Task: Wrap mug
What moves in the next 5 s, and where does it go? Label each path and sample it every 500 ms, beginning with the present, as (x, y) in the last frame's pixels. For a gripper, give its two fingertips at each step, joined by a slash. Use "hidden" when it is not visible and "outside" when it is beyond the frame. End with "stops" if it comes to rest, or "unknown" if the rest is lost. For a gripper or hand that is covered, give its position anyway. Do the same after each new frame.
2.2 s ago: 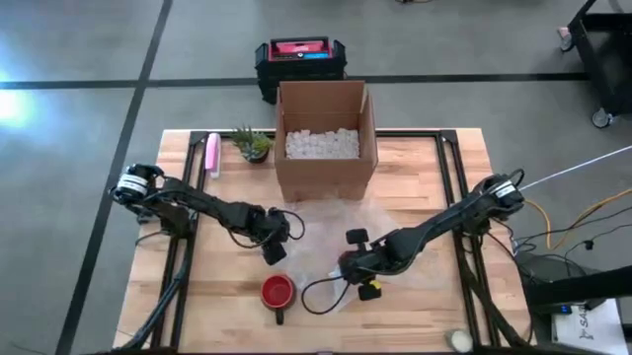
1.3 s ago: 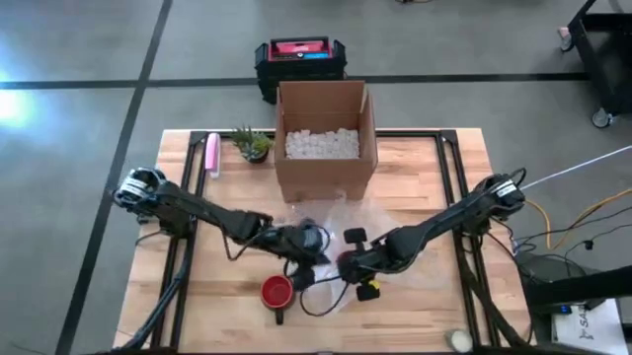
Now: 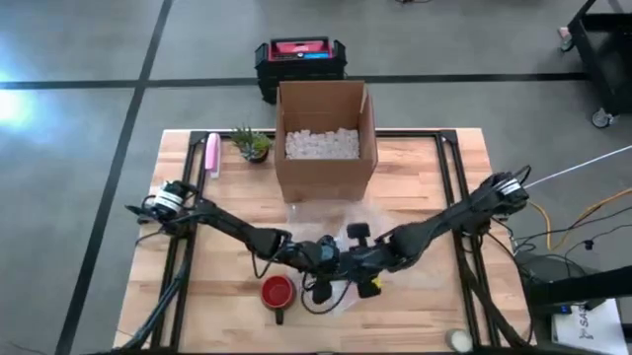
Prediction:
clear bubble wrap sheet: (363, 256) (361, 255) (359, 255) (357, 255) (354, 254) (349, 253) (349, 251) (349, 250) (352, 251) (356, 252) (362, 256)
left gripper: (345, 269)/(346, 265) (336, 265)/(337, 258) (324, 271)/(329, 256) (311, 265)/(315, 248) (294, 256)/(298, 239) (278, 247)/(284, 231) (278, 239)/(284, 226) (287, 224)/(289, 220) (310, 241)/(312, 237) (333, 257)/(334, 253) (353, 267)/(354, 263)

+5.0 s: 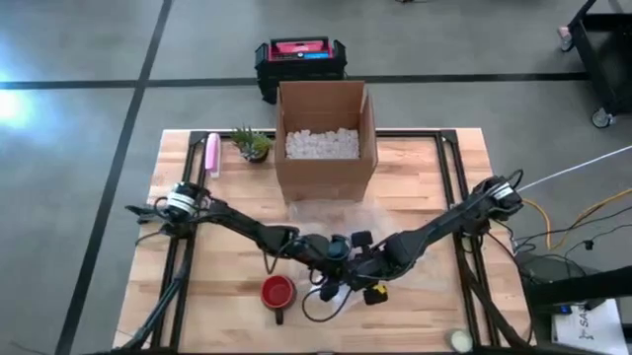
left gripper: (353, 267)/(354, 263) (353, 267)/(354, 263) (352, 267)/(353, 263) (343, 265)/(344, 258) (332, 263)/(334, 252) (321, 260)/(324, 246) (341, 266)/(343, 256) (358, 270)/(359, 265) (359, 270)/(360, 266) (361, 270)/(362, 266) (357, 270)/(359, 262)
right gripper: (347, 276)/(346, 269) (353, 273)/(350, 260) (347, 271)/(346, 261) (346, 273)/(345, 265) (347, 275)/(346, 269) (349, 277)/(348, 272) (352, 279)/(351, 273) (359, 280)/(357, 272) (375, 281)/(372, 269) (379, 281)/(376, 269) (371, 281)/(369, 273)

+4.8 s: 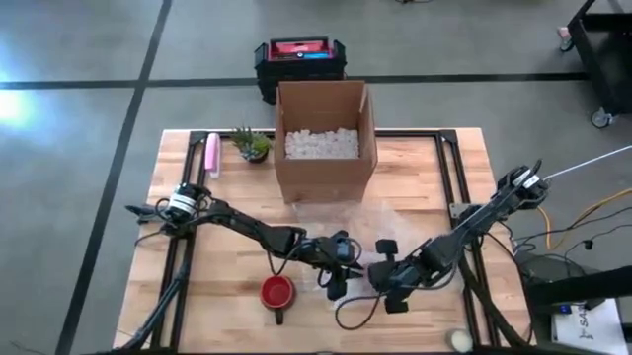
left gripper: (362, 270)/(363, 266) (349, 270)/(352, 256) (344, 281)/(348, 268) (359, 282)/(361, 275) (367, 281)/(368, 277) (368, 280)/(369, 276) (368, 279)/(369, 275) (359, 278)/(360, 274) (354, 277)/(354, 273) (359, 273)/(360, 269) (357, 272)/(358, 268)
right gripper: (371, 281)/(369, 271) (369, 281)/(368, 276) (369, 281)/(368, 276) (369, 281)/(368, 276) (375, 282)/(372, 271) (373, 283)/(371, 274) (369, 285)/(368, 279) (359, 287)/(358, 282) (351, 283)/(350, 278) (360, 279)/(358, 272) (360, 277)/(358, 267)

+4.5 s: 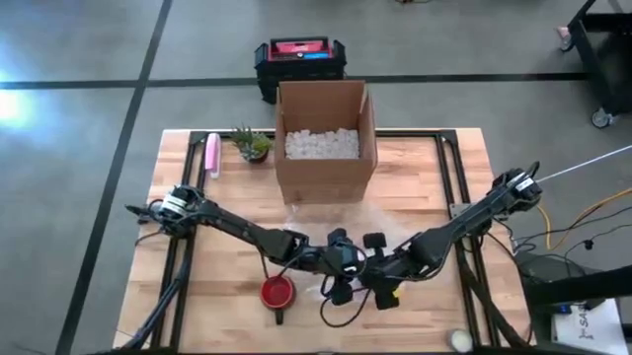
right gripper: (360, 279)/(358, 272) (360, 277)/(358, 267) (360, 274)/(358, 262) (387, 267)/(385, 254) (400, 268)/(398, 255) (381, 277)/(380, 270) (371, 277)/(370, 273) (358, 281)/(356, 277) (351, 286)/(349, 282) (352, 283)/(350, 278) (380, 274)/(377, 262)

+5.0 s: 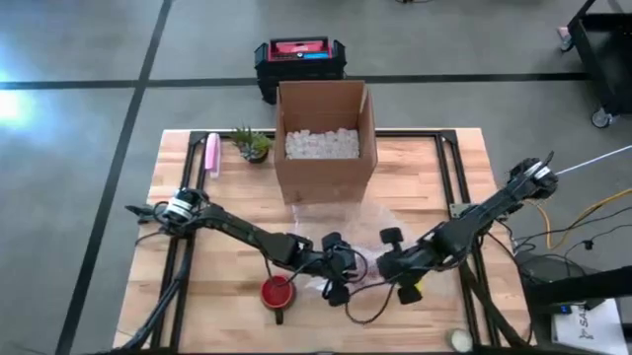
left gripper: (355, 275)/(357, 271) (356, 275)/(357, 271) (357, 275)/(357, 271) (354, 275)/(354, 271) (354, 276)/(355, 272) (355, 275)/(357, 271) (355, 275)/(357, 271) (354, 275)/(355, 270) (348, 274)/(350, 267) (340, 274)/(343, 264) (333, 275)/(338, 263)
right gripper: (380, 274)/(377, 262) (372, 275)/(370, 267) (363, 276)/(362, 271) (359, 278)/(358, 273) (358, 276)/(357, 270) (366, 271)/(364, 263) (372, 266)/(370, 261) (359, 274)/(358, 269) stops

